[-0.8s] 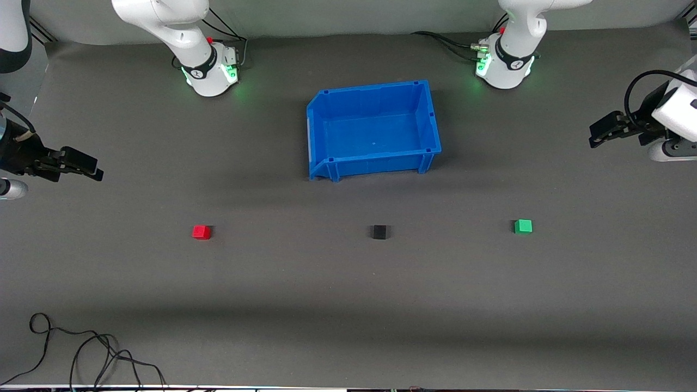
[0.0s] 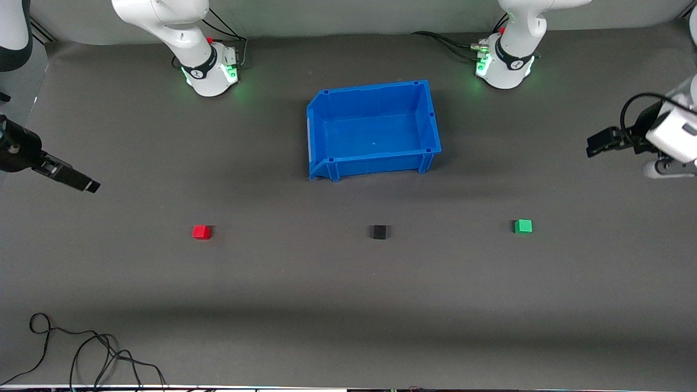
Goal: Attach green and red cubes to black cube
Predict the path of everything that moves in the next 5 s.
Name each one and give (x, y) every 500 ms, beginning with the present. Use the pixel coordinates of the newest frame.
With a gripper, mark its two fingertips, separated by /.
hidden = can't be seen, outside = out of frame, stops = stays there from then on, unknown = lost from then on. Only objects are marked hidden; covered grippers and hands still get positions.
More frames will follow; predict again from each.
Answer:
red cube: (202, 232) (202, 232) (202, 232) (202, 232) (202, 232) (202, 232) (202, 235) (212, 239) (265, 243) (323, 240) (351, 232)
green cube: (524, 226) (524, 226) (524, 226) (524, 226) hidden hidden hidden (502, 234) (471, 233) (431, 231) (404, 232)
robot's left gripper: (589, 153)/(633, 150) (558, 187)/(595, 185) (515, 206)/(546, 209) (507, 219)/(535, 221) (505, 229)/(531, 231) (510, 230)/(528, 232) (518, 236)/(530, 236) (500, 244)/(509, 237) (470, 240)/(474, 229) (425, 240)/(425, 229) (406, 239)/(405, 228)
robot's right gripper: (66, 171)/(97, 187) (116, 181)/(125, 214) (169, 210)/(169, 241) (194, 218)/(192, 247) (202, 217)/(200, 244) (201, 220)/(199, 242) (201, 226)/(200, 238) (209, 232)/(207, 245) (269, 238)/(267, 252) (338, 234)/(335, 246) (357, 228)/(355, 240)

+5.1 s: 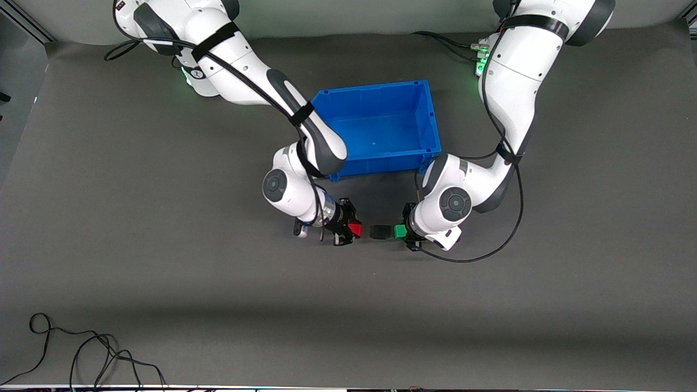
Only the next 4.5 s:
red cube: (354, 230) (361, 229) (369, 228) stops
robot's left gripper: (403, 238)/(401, 227) (397, 240)/(395, 229) (398, 241)/(396, 230) (411, 254)/(407, 225) (476, 253)/(480, 220) (546, 225)/(569, 201) (570, 181)/(607, 176) (590, 160)/(633, 162) (602, 152)/(647, 153) (603, 153)/(649, 155)
robot's right gripper: (358, 226)/(357, 238) (364, 224)/(363, 236) (372, 224)/(371, 236) (374, 226)/(374, 239) (372, 221)/(371, 250) (331, 227)/(335, 258) (235, 214)/(251, 245) (128, 194)/(154, 216) (61, 184)/(96, 192) (44, 184)/(86, 185)

